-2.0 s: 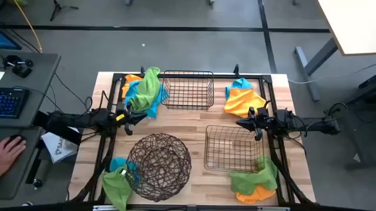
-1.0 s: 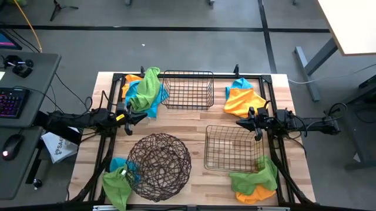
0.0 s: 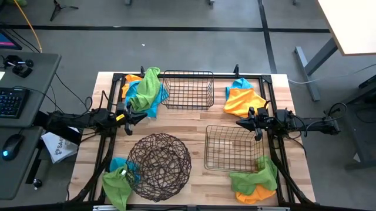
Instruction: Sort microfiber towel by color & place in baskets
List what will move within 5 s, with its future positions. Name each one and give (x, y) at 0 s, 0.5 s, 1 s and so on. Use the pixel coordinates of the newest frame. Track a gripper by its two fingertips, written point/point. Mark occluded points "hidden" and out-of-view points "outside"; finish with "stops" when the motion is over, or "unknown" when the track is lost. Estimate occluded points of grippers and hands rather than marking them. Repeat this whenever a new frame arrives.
green microfiber towel: (146, 91) (146, 91) (146, 91) (146, 91) (146, 91) (148, 85) (151, 77) (154, 70) (181, 76) (197, 88) (192, 96)
robot's left gripper: (147, 115)/(147, 115) (130, 89)/(130, 89) (146, 77)/(146, 77) (150, 65)/(151, 65) (142, 80)/(149, 81) (149, 90)/(156, 91) (151, 91)/(156, 92) (149, 63)/(149, 63) (175, 50)/(175, 50) (195, 76)/(195, 76) (194, 83)/(195, 85)

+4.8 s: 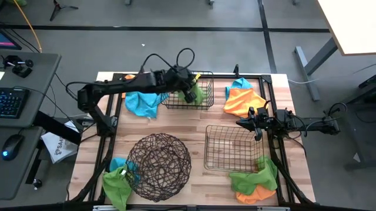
green microfiber towel: (117, 187) (117, 187) (117, 187) (117, 187) (117, 187) (117, 187) (117, 187) (118, 188) (119, 187) (121, 166) (142, 95)
robot's left gripper: (194, 83)/(195, 83) (189, 81)/(192, 87) (160, 73)/(162, 80) (162, 92)/(165, 95) (134, 145)/(137, 149) (113, 162)/(115, 168) (116, 171)/(116, 178) (121, 172)/(121, 180) (117, 177)/(117, 177) (118, 155)/(118, 155) (129, 83)/(129, 83)
robot's right gripper: (236, 123)/(236, 123) (236, 123)/(236, 123) (237, 120)/(237, 120) (244, 103)/(244, 103) (243, 106)/(243, 106) (232, 107)/(232, 107) (222, 113)/(222, 112) (222, 119)/(222, 117) (222, 123)/(222, 120) (223, 125)/(222, 122) (223, 122)/(222, 118)

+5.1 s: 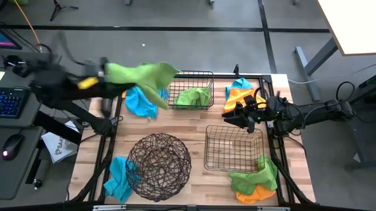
green microfiber towel: (147, 79) (181, 92) (187, 83) (192, 90) (191, 91) (194, 93) stops
robot's left gripper: (142, 83)/(142, 83) (183, 59)/(183, 59) (192, 66)/(192, 66) (195, 90)/(195, 90) (189, 80)/(190, 81) (178, 65)/(184, 73) (181, 92)/(184, 100) (176, 101)/(180, 108) stops
robot's right gripper: (224, 119)/(222, 115) (228, 111)/(225, 106) (228, 111)/(225, 106) (228, 111)/(225, 106) (228, 110)/(225, 105) (229, 104)/(227, 99) (228, 137)/(225, 134) (262, 182)/(261, 175) (259, 181)/(258, 173) stops

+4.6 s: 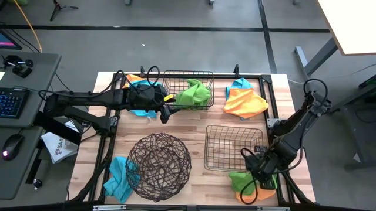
green microfiber towel: (254, 178) (253, 180) (252, 182) (227, 143) (196, 95) (190, 87) (189, 90) stops
robot's left gripper: (176, 101)/(180, 109) (176, 101)/(180, 109) (174, 96)/(177, 104) (159, 75)/(162, 85) (150, 70)/(150, 82) (141, 71)/(140, 83) (139, 72)/(138, 85) (149, 71)/(150, 82) (174, 84)/(176, 94) (172, 80)/(175, 90) (172, 83)/(175, 93)
robot's right gripper: (258, 178)/(257, 170) (257, 180)/(256, 173) (264, 184)/(264, 184) (224, 121)/(224, 121) (190, 69)/(190, 69) (180, 69)/(180, 69) (184, 88)/(184, 88) (188, 89)/(192, 82) (222, 97)/(228, 88) (234, 111)/(243, 108) (224, 109)/(234, 107)

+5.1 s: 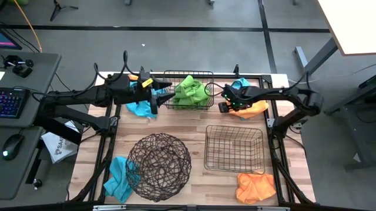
orange microfiber towel: (244, 103) (244, 103) (243, 104) (244, 104) (243, 102) (237, 92) (238, 110) (241, 136) (241, 148) (240, 150) (239, 153)
robot's left gripper: (172, 84)/(175, 93) (172, 85)/(175, 95) (168, 82)/(171, 91) (168, 82)/(171, 91) (167, 81)/(170, 90) (167, 81)/(170, 90) (155, 71)/(157, 80) stops
robot's right gripper: (224, 110)/(234, 108) (227, 108)/(228, 108) (231, 106)/(232, 105) (227, 117)/(230, 108) (230, 116)/(231, 111) (237, 85)/(237, 85) (227, 88)/(227, 88) (233, 135)/(233, 135) (242, 118)/(242, 118) (236, 151)/(236, 151) (243, 145)/(243, 145)

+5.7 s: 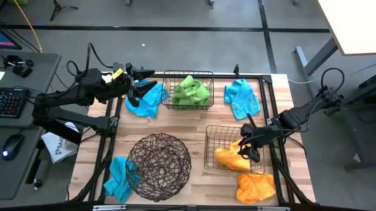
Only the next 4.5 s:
orange microfiber towel: (256, 188) (256, 188) (256, 188) (255, 188) (255, 188) (255, 188) (255, 187) (254, 186) (250, 194) (227, 178)
robot's right gripper: (238, 154)/(239, 146) (253, 186)/(253, 175) (258, 201)/(268, 192) (250, 199)/(261, 192) (246, 192)/(257, 186) outside/(257, 210) (247, 205)/(257, 200) (246, 204)/(256, 199) (252, 208)/(252, 208) (240, 161)/(240, 161)

